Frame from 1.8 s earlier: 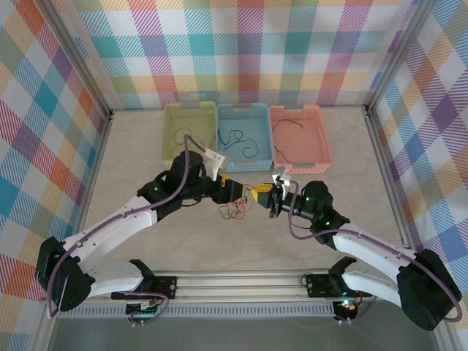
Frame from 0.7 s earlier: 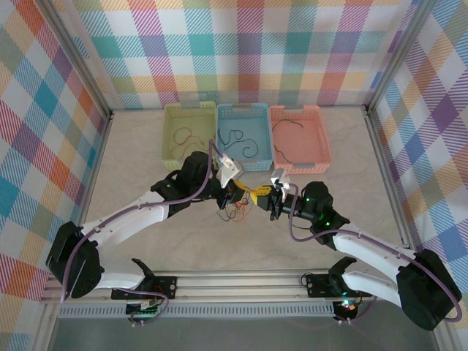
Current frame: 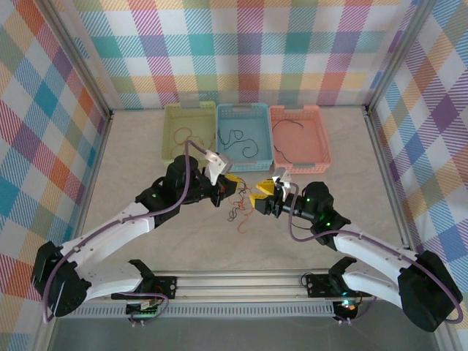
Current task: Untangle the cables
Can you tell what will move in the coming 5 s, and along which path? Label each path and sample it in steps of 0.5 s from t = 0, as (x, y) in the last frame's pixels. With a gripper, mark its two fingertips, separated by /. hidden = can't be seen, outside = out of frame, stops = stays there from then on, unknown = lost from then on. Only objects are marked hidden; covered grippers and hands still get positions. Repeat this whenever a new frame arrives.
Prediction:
black cable: (237, 202) (247, 211) (232, 198) (217, 185) (203, 180) (192, 186) (180, 192) (196, 192) (228, 201) (237, 206) (242, 209)
orange cable: (243, 208) (242, 208) (251, 202) (260, 196) (269, 193) (277, 195) (285, 197) (288, 198) (284, 199) stops
robot's left gripper: (240, 181)/(240, 181) (241, 182)/(241, 182) (221, 175)/(221, 175) (163, 169)/(163, 169) (113, 175)/(114, 175) (94, 180)/(94, 180) (63, 189)/(63, 189) (101, 172)/(101, 172) (183, 176)/(183, 176) (205, 185)/(205, 185) (206, 186)/(207, 187)
robot's right gripper: (250, 196)/(256, 186) (251, 195)/(254, 190) (265, 182)/(266, 182) (297, 180)/(298, 180) (303, 183)/(304, 183) (311, 184)/(312, 184) (314, 185)/(315, 185) (315, 185)/(315, 186) (302, 174)/(312, 176) (243, 210)/(251, 194) (231, 211)/(232, 208)

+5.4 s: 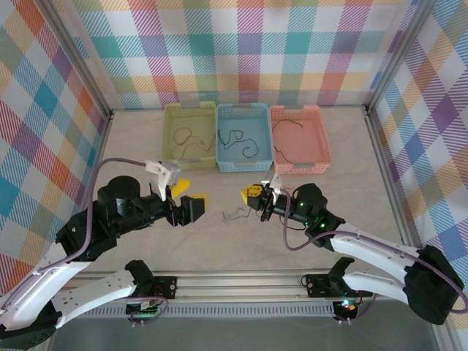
black cable: (245, 211) (251, 196) (264, 194) (302, 199) (302, 202) (301, 205) (299, 204) (316, 200) (329, 184) (300, 145) (261, 116)
orange cable: (282, 201) (277, 202) (264, 210) (268, 213) (269, 217) (265, 220) (244, 218) (217, 210) (207, 205) stops
robot's left gripper: (192, 184)/(209, 196) (189, 203)/(208, 208) (211, 212)/(227, 216) (236, 205)/(253, 209) (255, 201)/(272, 204) (265, 213)/(270, 214) (238, 203)/(239, 203) (200, 203)/(201, 203) (202, 199)/(202, 199) stops
robot's right gripper: (242, 192)/(242, 192) (250, 155)/(251, 155) (268, 157)/(269, 157) (325, 167)/(326, 167) (330, 175)/(330, 175) (331, 174)/(331, 174) (337, 176)/(337, 177) (362, 187)/(362, 188) (344, 169)/(345, 169) (311, 99)/(312, 100) (267, 75)/(268, 75)

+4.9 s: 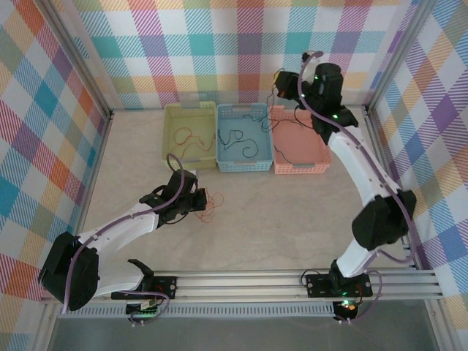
black cable: (265, 114) (243, 124) (237, 129) stops
orange cable: (209, 205) (209, 205) (211, 205) (214, 196) (216, 196) (224, 194) (251, 187) (250, 195) (248, 199) (246, 195) (244, 193)
robot's left gripper: (203, 198)/(204, 198) (204, 198)/(204, 198) (206, 198)/(207, 198) (210, 191)/(210, 191) (211, 193)/(211, 193) (213, 193)/(213, 193) (199, 202)/(208, 201) (212, 194)/(226, 197) (233, 195)/(248, 204) (244, 192)/(258, 200) (239, 186)/(248, 189)
robot's right gripper: (276, 75)/(277, 75) (250, 85)/(251, 85) (245, 127)/(256, 128) (235, 197)/(243, 184) (225, 197)/(231, 185) (231, 178)/(233, 175) (248, 166)/(248, 166) (246, 171)/(246, 171) (246, 175)/(246, 175) stops

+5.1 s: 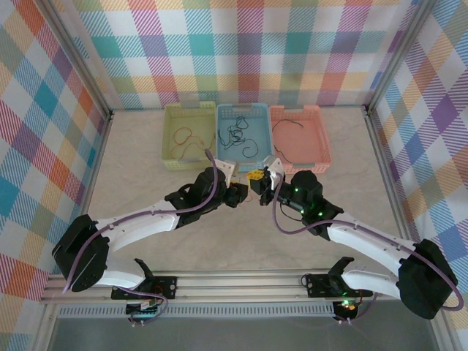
orange cable: (244, 193) (234, 193) (251, 216) (251, 216) (247, 211) (238, 168) (228, 115) (217, 92) (203, 89) (190, 85) (195, 107)
robot's left gripper: (237, 184)/(246, 187) (205, 164)/(215, 163) (185, 153)/(196, 150) (220, 167)/(233, 173) (234, 187)/(245, 196) (236, 182)/(236, 182) (215, 97)/(216, 97) (191, 81)/(191, 81) (182, 89)/(182, 89) (170, 62)/(170, 62) (174, 67)/(174, 67)
robot's right gripper: (247, 176)/(248, 175) (247, 188)/(247, 188) (257, 192)/(257, 191) (247, 188)/(247, 187) (244, 188)/(244, 188) (241, 188)/(247, 178) (248, 196)/(263, 180) stops

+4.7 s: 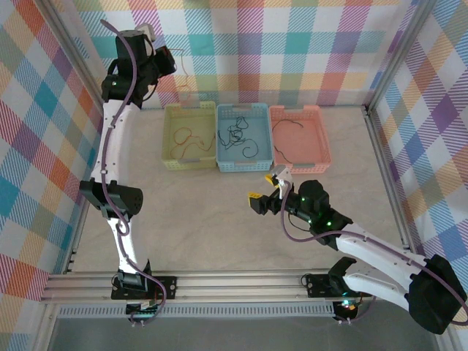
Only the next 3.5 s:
orange cable: (185, 84) (201, 122) (189, 142) (181, 158) (181, 158) (180, 156) stops
green plastic basket: (189, 135) (189, 135) (177, 152) (166, 163) (166, 163) (165, 161) stops
robot's left gripper: (167, 57)/(168, 56) (179, 84)/(180, 84) (156, 159)/(180, 150) (151, 170)/(177, 165) (147, 175)/(173, 171) (152, 173)/(177, 172) (150, 166)/(174, 165) (150, 166)/(174, 165)
robot's right gripper: (249, 193)/(265, 178) (249, 192)/(265, 177) (272, 175)/(295, 167) (299, 171)/(325, 171) (305, 176)/(331, 175) (313, 172)/(338, 173) (313, 166)/(338, 167) (311, 167)/(335, 168)

